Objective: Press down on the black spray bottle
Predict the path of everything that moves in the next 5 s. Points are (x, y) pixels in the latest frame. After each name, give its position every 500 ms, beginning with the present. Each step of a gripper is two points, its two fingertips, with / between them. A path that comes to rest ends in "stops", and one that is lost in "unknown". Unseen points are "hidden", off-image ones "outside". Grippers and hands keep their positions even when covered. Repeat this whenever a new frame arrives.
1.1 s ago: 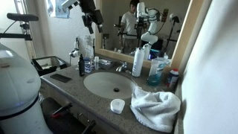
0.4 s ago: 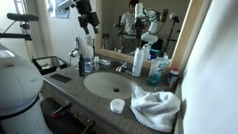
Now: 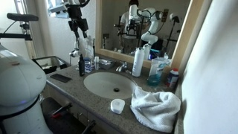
gripper: (86, 38)/(78, 38) (84, 44)/(81, 44) (82, 49)/(81, 48) (79, 51)/(78, 50) (78, 52)/(78, 52) (81, 52)/(80, 52) (83, 54)/(82, 54) stops

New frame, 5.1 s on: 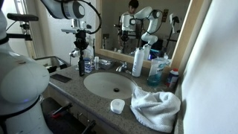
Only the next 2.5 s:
gripper: (83, 55)/(82, 54) (83, 54)/(82, 54) (83, 53)/(82, 53) (83, 45)/(82, 45) (85, 38)/(82, 38) (88, 37)/(81, 36)

